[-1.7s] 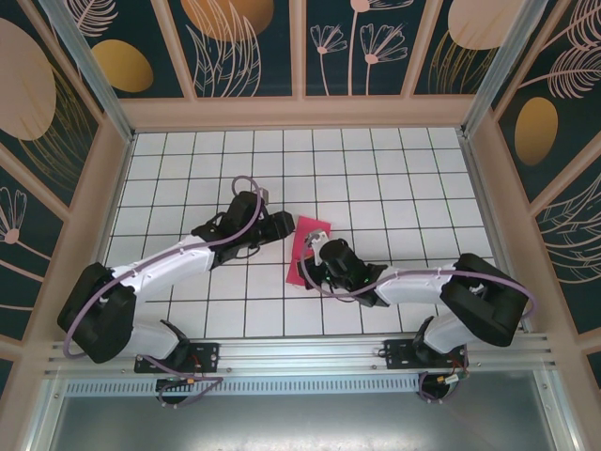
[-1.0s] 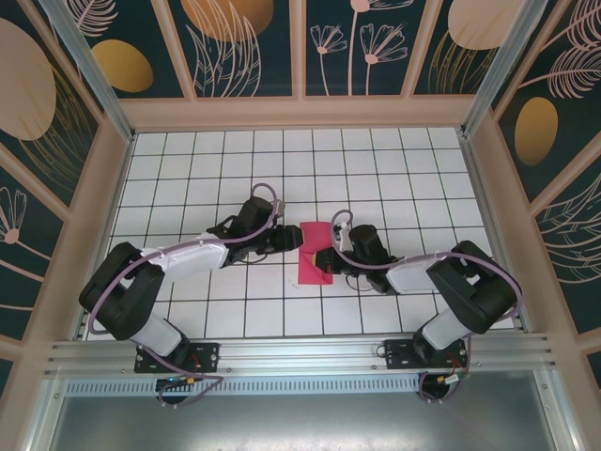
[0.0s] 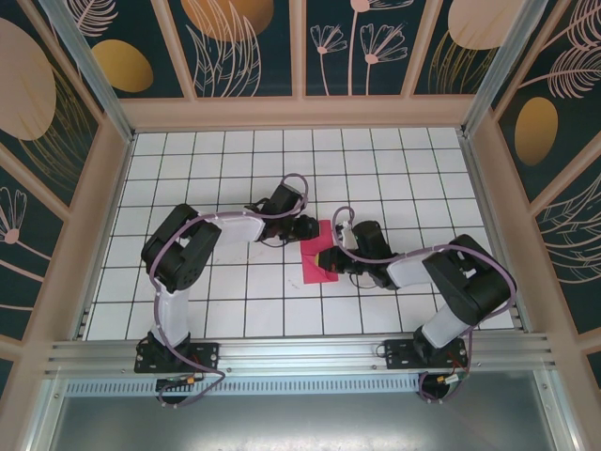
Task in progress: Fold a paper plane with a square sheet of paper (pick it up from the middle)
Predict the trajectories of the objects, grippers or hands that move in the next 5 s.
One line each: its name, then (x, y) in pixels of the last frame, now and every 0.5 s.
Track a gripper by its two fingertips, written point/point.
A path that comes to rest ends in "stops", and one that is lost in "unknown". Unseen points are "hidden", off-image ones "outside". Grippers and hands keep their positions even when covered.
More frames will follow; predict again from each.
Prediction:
robot's left gripper: (308, 234)/(317, 233) (308, 235)/(316, 234) (305, 231)/(316, 232) (288, 225)/(295, 224) (285, 253)/(288, 252) (292, 268)/(293, 267) stops
robot's right gripper: (316, 259)/(316, 259) (317, 259)/(320, 259) (315, 254)/(315, 254) (307, 254)/(307, 254) (304, 258)/(304, 258) (306, 259)/(307, 259) (311, 259)/(311, 259) stops

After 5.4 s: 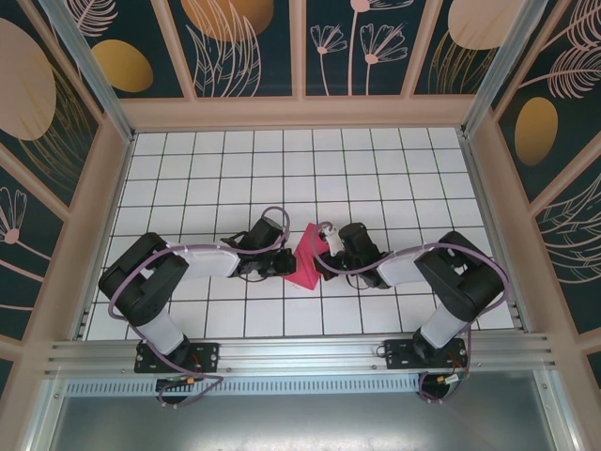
robot's left gripper: (292, 268)/(294, 268) (291, 268)/(294, 268) (291, 268)/(294, 268) (285, 267)/(290, 266) (293, 255)/(296, 254) (301, 251)/(305, 249) (303, 251)/(306, 249) (303, 250)/(306, 249) (299, 256)/(302, 255) stops

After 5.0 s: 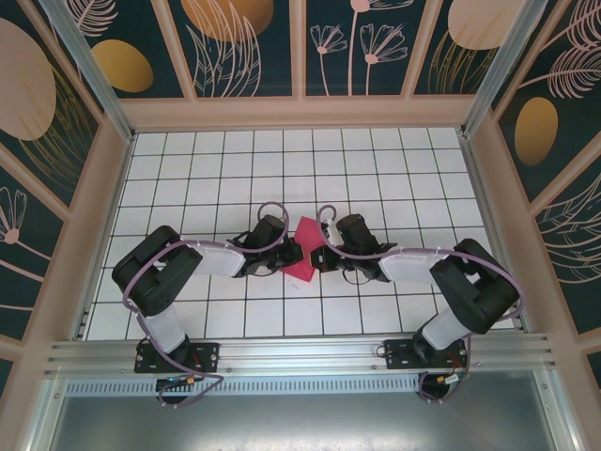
robot's left gripper: (299, 256)/(301, 255) (299, 256)/(301, 255) (299, 256)/(301, 255) (299, 256)/(302, 255) (299, 251)/(302, 250) (297, 252)/(300, 251) (290, 245)/(293, 244) (282, 238)/(286, 236) (300, 236)/(303, 235) (297, 252)/(300, 251) (297, 253)/(299, 252)
robot's right gripper: (310, 258)/(311, 258) (305, 264)/(306, 264) (303, 272)/(304, 272) (305, 274)/(306, 274) (304, 274)/(305, 274) (303, 273)/(304, 273) (303, 273)/(304, 273) (303, 273)/(304, 273) (303, 273)/(303, 273) (302, 271)/(303, 271) (299, 279)/(300, 279)

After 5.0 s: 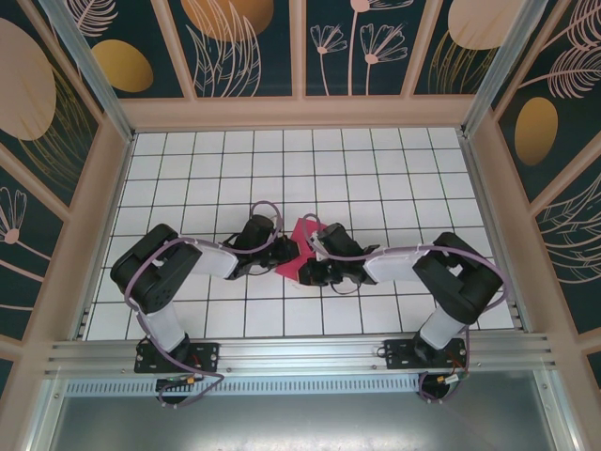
robot's right gripper: (299, 279)/(300, 279) (298, 282)/(299, 282) (293, 266)/(295, 266) (299, 283)/(300, 283) (299, 269)/(300, 269) (302, 274)/(303, 274) (301, 258)/(302, 258) (306, 262)/(306, 262) (305, 261)/(306, 261) (305, 262)/(306, 262) (298, 259)/(299, 260)

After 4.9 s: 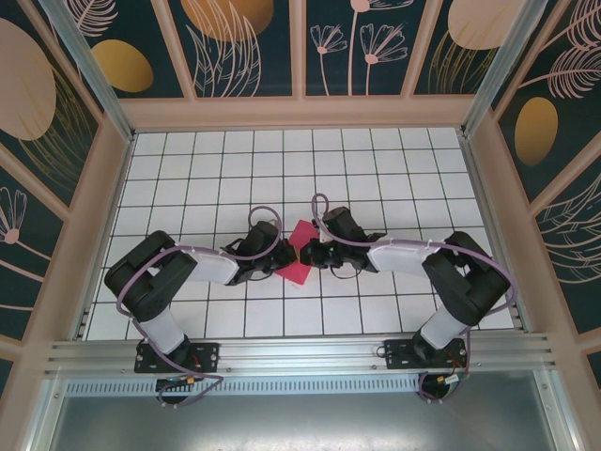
robot's right gripper: (300, 259)/(301, 259) (294, 270)/(295, 270) (296, 274)/(296, 274) (296, 276)/(296, 276) (296, 276)/(296, 277) (296, 279)/(298, 279) (299, 284)/(301, 284) (304, 258)/(312, 259) (303, 262)/(318, 265) (302, 263)/(315, 267) (300, 261)/(312, 265)

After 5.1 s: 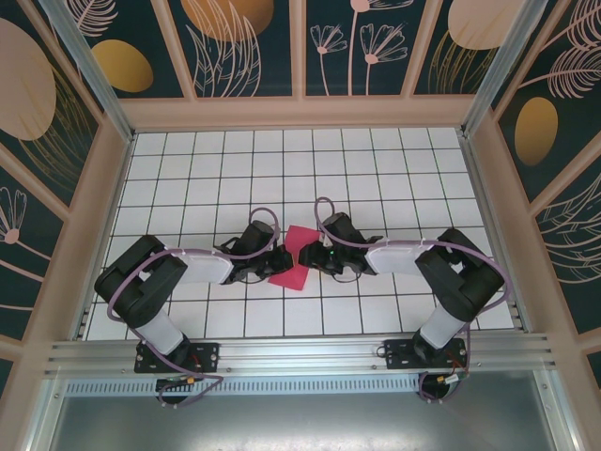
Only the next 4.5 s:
red folded paper: (295, 257) (292, 257) (290, 257) (323, 236) (338, 239) (329, 256) (324, 257) (320, 257) stops
robot's left gripper: (291, 263)/(292, 263) (290, 264)/(292, 263) (290, 263)/(291, 263) (275, 235)/(281, 232) (240, 233)/(246, 230) (222, 234)/(227, 230) (259, 238)/(263, 236) (313, 250)/(317, 249) (313, 260)/(315, 259) (312, 261)/(314, 261)
robot's right gripper: (300, 261)/(312, 265) (297, 255)/(306, 258) (299, 260)/(301, 260) (318, 238)/(319, 238) (342, 237)/(342, 236) (302, 267)/(311, 263) (315, 243)/(329, 243) (342, 250)/(352, 253) (333, 256)/(342, 259) (332, 262)/(340, 264)

